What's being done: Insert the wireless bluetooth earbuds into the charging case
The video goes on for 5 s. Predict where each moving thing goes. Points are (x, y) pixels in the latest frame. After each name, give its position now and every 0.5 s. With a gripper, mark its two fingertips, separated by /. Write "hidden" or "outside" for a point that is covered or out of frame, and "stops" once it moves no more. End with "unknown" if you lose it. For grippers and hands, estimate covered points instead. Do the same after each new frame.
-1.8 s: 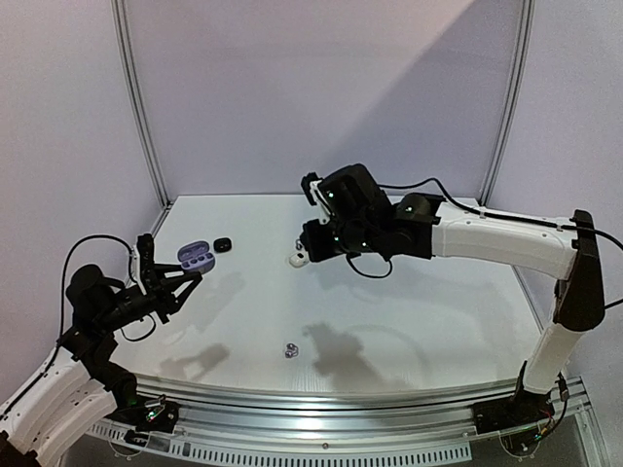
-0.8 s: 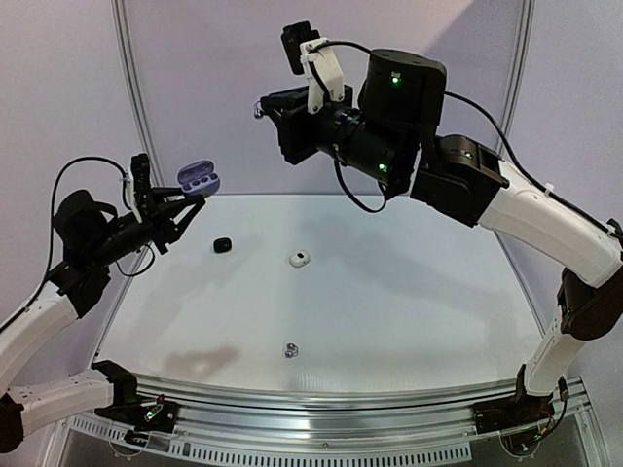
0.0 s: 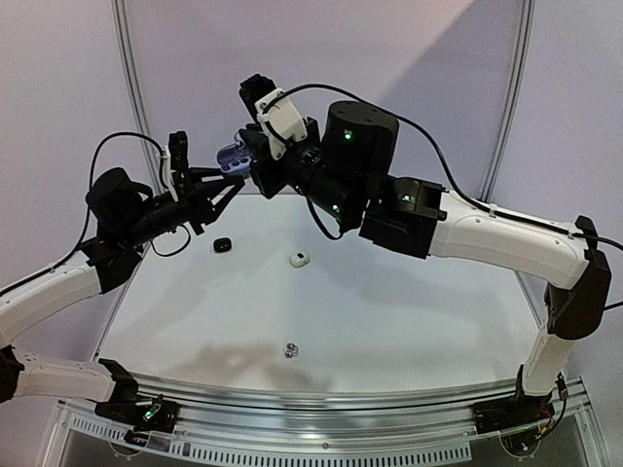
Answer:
purple charging case: (237, 161) (239, 152) (239, 149) (238, 149) (225, 160) (215, 177) (212, 184) stops
shiny purple earbud: (238, 141) (245, 138) (261, 218) (279, 330) (280, 330) (280, 329) (280, 329) hidden hidden hidden (283, 326)
shiny purple earbud: (291, 350) (291, 350) (299, 353) (309, 356) stops
robot's left gripper: (237, 172)/(242, 180) (237, 162)/(243, 169) (237, 159)/(243, 167) (237, 162)/(243, 168) (225, 171)/(232, 176) (208, 191)/(217, 194) (209, 197)/(217, 200) stops
robot's right gripper: (243, 133)/(247, 130) (250, 132)/(254, 129) (249, 134)/(249, 134) (249, 130)/(249, 130) (333, 97)/(354, 96) (277, 276)/(299, 269) (254, 320)/(257, 318) (268, 327)/(268, 327) (287, 332)/(287, 332) (270, 317)/(270, 317) (272, 317)/(272, 317)

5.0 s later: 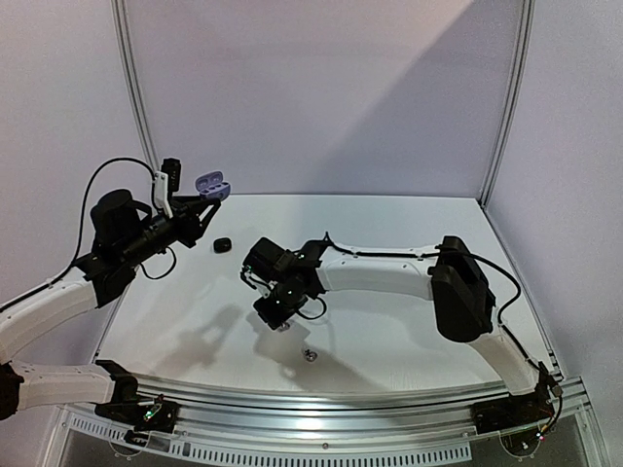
shiny purple earbud: (283, 326) hidden hidden (312, 333) (312, 333) (312, 333) (314, 335) (315, 337) (317, 339) (321, 342) (324, 340)
robot's right gripper: (271, 316)/(271, 316) (280, 325)/(280, 325) (297, 332)/(297, 332) (306, 331)/(308, 328) (300, 299)/(317, 288) (304, 323)/(314, 318) (310, 331)/(318, 327) (312, 331)/(318, 327) (315, 336)/(321, 331) (321, 342)/(327, 338) (323, 340)/(326, 338)

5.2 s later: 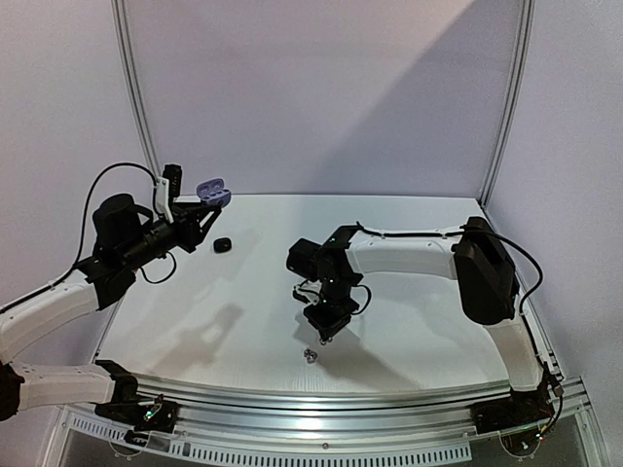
purple charging case: (214, 194) (218, 194) (240, 186) (237, 167) (235, 161) (235, 161) (235, 164) stops
shiny purple earbud: (325, 340) (299, 247) (270, 132) (245, 148) (240, 159) (240, 157) (243, 160) stops
robot's left gripper: (211, 205)/(218, 208) (215, 206)/(222, 209) (238, 196)/(245, 202) (237, 178)/(244, 185) stops
robot's right gripper: (324, 338)/(327, 336) (314, 252)/(317, 250) (275, 125)/(279, 124) (248, 143)/(252, 141) (241, 152)/(245, 149) (244, 151)/(248, 148) (244, 153)/(248, 150) (242, 161)/(250, 155) (247, 160)/(252, 157) stops

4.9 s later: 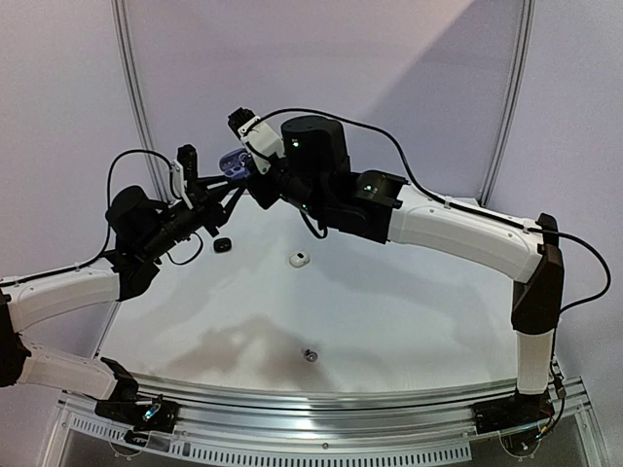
purple charging case: (237, 165) (237, 166) (235, 164) (224, 188) (227, 221) (232, 252) stops
shiny purple earbud: (243, 163) (243, 167) (242, 164) (231, 187) (234, 221) (238, 253) stops
shiny purple earbud: (310, 356) (310, 356) (310, 356) (310, 356) (310, 356) (310, 356) (309, 356) (309, 355) hidden (316, 338) (317, 338)
robot's left gripper: (237, 176)/(244, 182) (237, 178)/(245, 183) (232, 176)/(240, 181) (218, 197)/(226, 201) (219, 242)/(226, 247) (228, 260)/(233, 270) stops
robot's right gripper: (248, 161)/(253, 156) (246, 163)/(254, 157) (256, 135)/(279, 121) (313, 271)/(336, 265) (313, 339)/(331, 327) (321, 352)/(323, 332) (315, 358)/(313, 336) (311, 361)/(308, 345) (307, 355)/(308, 344) (312, 342)/(322, 331) (321, 332)/(332, 321)

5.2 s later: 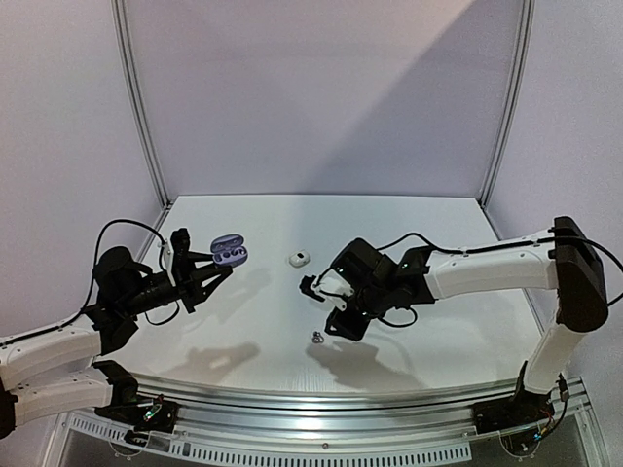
shiny purple earbud: (317, 338) (317, 338) (310, 336) (307, 336) stops
robot's right gripper: (328, 331)/(334, 320) (321, 347)/(325, 336) (312, 343)/(315, 334) (310, 348)/(316, 332) (307, 349)/(312, 332) (304, 347)/(310, 330) (293, 294)/(309, 288) (303, 323)/(323, 323) (302, 334)/(317, 335) (303, 338)/(310, 338) (310, 337)/(314, 337)

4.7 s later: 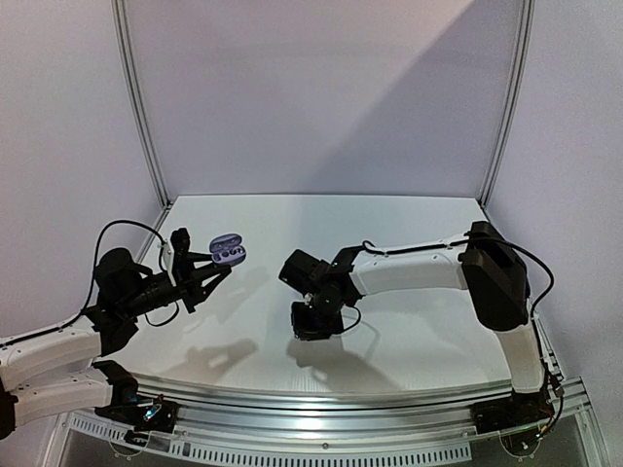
shiny purple earbud: (301, 337) (307, 333) (317, 338) (318, 339) (318, 339) (318, 339) (320, 339) (323, 340) (325, 341) (326, 342) hidden
robot's right gripper: (303, 337)/(308, 337) (309, 336)/(312, 337) (320, 339)/(323, 345) (319, 316)/(328, 324) (304, 321)/(321, 318) (305, 332)/(316, 328) (309, 339)/(318, 335) (315, 340)/(322, 337) (318, 343)/(325, 340) (320, 343)/(324, 341) (317, 324)/(320, 323)

